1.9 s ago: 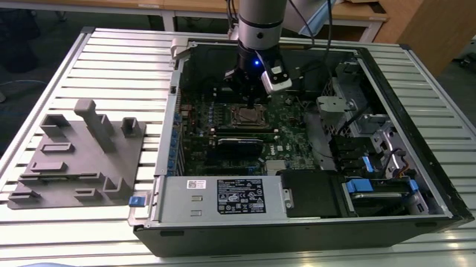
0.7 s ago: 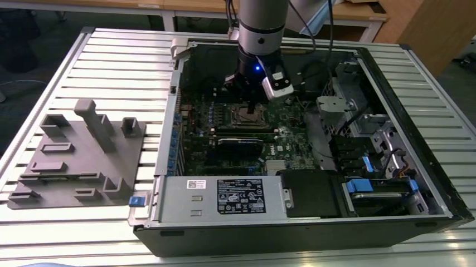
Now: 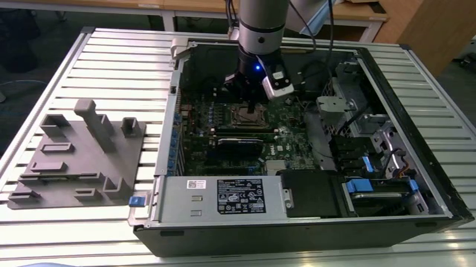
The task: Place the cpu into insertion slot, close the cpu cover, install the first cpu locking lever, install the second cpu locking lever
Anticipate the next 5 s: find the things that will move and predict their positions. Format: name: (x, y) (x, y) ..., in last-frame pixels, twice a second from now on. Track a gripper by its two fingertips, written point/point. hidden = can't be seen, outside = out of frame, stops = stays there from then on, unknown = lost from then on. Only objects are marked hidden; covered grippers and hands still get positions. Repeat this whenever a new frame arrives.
gripper: (252, 111)/(251, 111) (252, 110)/(252, 110) (252, 110)/(252, 110) (252, 110)/(252, 110) (252, 111)/(252, 111) (252, 114)/(252, 114) (252, 116)/(252, 116) (253, 117)/(252, 117) (251, 118)/(250, 118) (246, 119)/(246, 119) (242, 121)/(242, 121)

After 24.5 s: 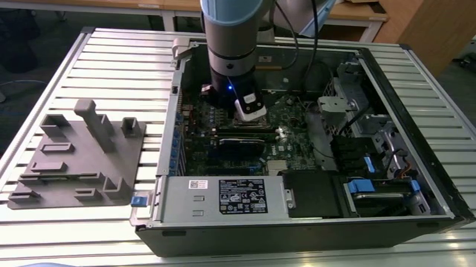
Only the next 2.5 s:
gripper: (232, 114)/(232, 114) (233, 116)/(233, 116) (233, 116)/(233, 116) (237, 116)/(237, 115) (241, 112)/(241, 112) (241, 109)/(241, 109)

